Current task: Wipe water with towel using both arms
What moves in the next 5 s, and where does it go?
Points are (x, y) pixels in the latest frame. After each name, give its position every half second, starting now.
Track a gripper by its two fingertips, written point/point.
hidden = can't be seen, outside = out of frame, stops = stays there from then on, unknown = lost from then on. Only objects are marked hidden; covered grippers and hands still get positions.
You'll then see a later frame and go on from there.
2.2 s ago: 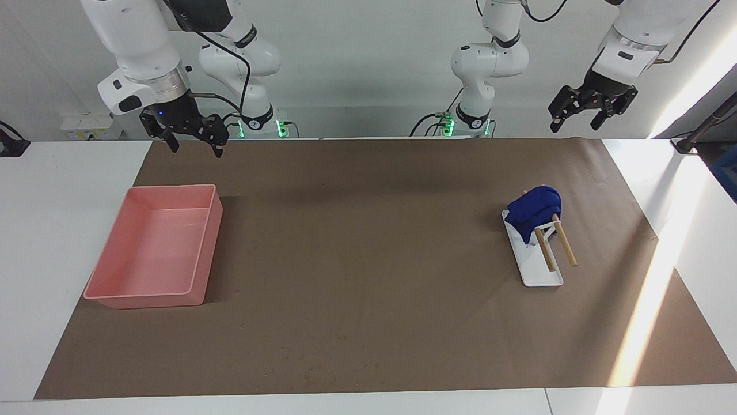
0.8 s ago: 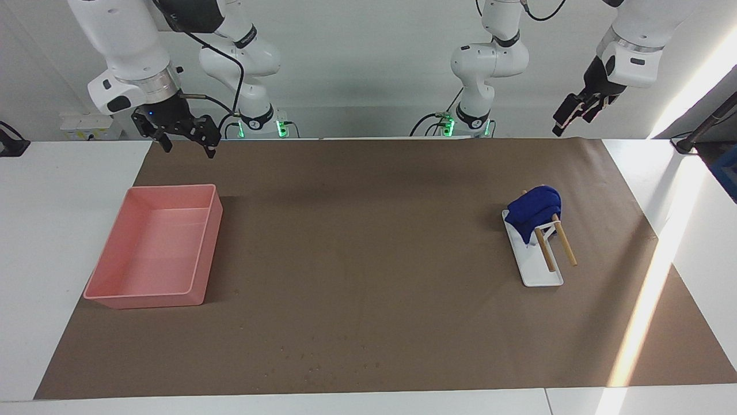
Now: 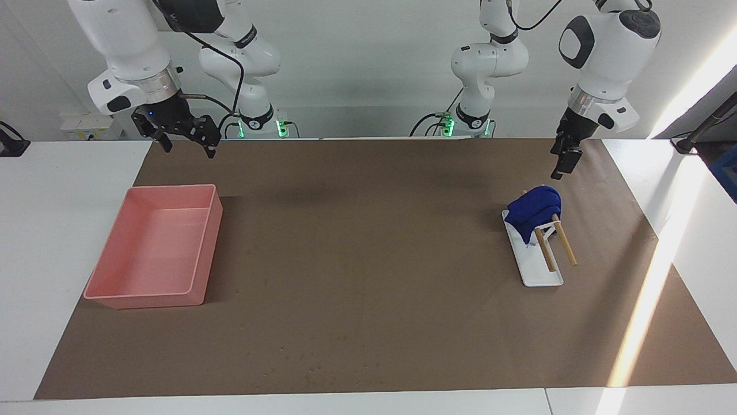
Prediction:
blue towel: (533, 212) (533, 212) (533, 212) (532, 212) (520, 205) (493, 188) (407, 158) (383, 145) (370, 139) (363, 139) (362, 139)
robot's left gripper: (558, 180)/(555, 156) (558, 207)/(543, 183) (557, 216)/(539, 193) (547, 211)/(542, 204) (532, 200)/(529, 193) (504, 183)/(500, 176) (414, 151)/(409, 144) (390, 135)/(384, 129) (371, 128)/(366, 123) (371, 130)/(365, 124) (364, 130)/(358, 124)
robot's right gripper: (171, 149)/(211, 155) (171, 149)/(211, 155) (171, 149)/(211, 155) (171, 149)/(211, 155) (171, 149)/(211, 155) (171, 149)/(211, 155) (175, 148)/(216, 154) (208, 150)/(245, 159) (274, 142)/(299, 158) (312, 125)/(327, 146) (342, 122)/(356, 145)

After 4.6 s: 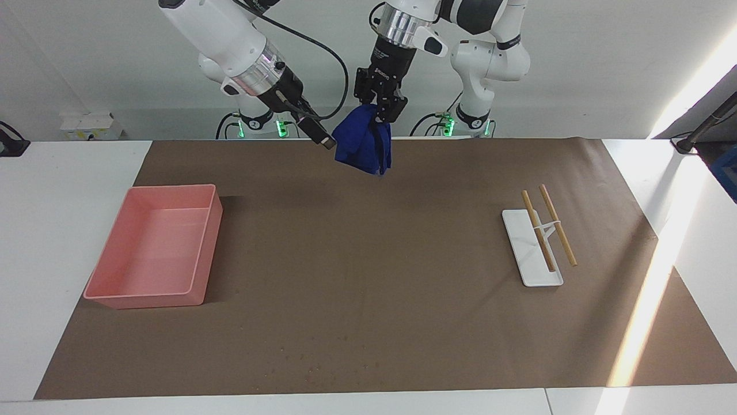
blue towel: (363, 139) (362, 139) (360, 139) (359, 139) (353, 154) (329, 233) (319, 300) (312, 319) (326, 302) (331, 266) (332, 224)
robot's left gripper: (369, 130)/(363, 124) (363, 129)/(357, 124) (361, 128)/(355, 123) (364, 130)/(354, 122) (402, 147)/(372, 126) (451, 171)/(421, 151) (506, 178)/(480, 155) (534, 176)/(523, 149) (556, 156)/(567, 133) (560, 154)/(577, 134) (555, 153)/(576, 135)
robot's right gripper: (318, 123)/(332, 145) (346, 123)/(359, 144) (356, 135)/(359, 139) (356, 137)/(358, 141) (348, 162)/(349, 166) (329, 235)/(329, 238) (316, 303)/(317, 307) (324, 314)/(325, 317) (328, 289)/(330, 292) (325, 247)/(327, 250) (323, 203)/(326, 205)

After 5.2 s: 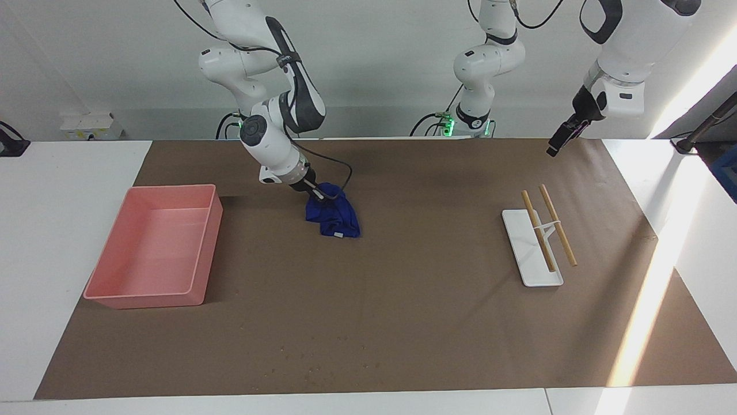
blue towel: (333, 211) (284, 179) (210, 173) (160, 197) (169, 209) (184, 225) stops
robot's left gripper: (551, 154)/(573, 135) (560, 155)/(586, 141) (566, 155)/(596, 146) (564, 159)/(598, 152) (560, 159)/(595, 152) (553, 159)/(589, 153) (551, 159)/(588, 155) (548, 159)/(584, 156) stops
robot's right gripper: (321, 196)/(324, 198) (280, 174)/(283, 176) (201, 164)/(206, 166) (149, 187)/(154, 188) (160, 207)/(165, 209) (162, 210)/(178, 215) (169, 192)/(203, 197) (168, 173)/(205, 179) (145, 146)/(186, 153) stops

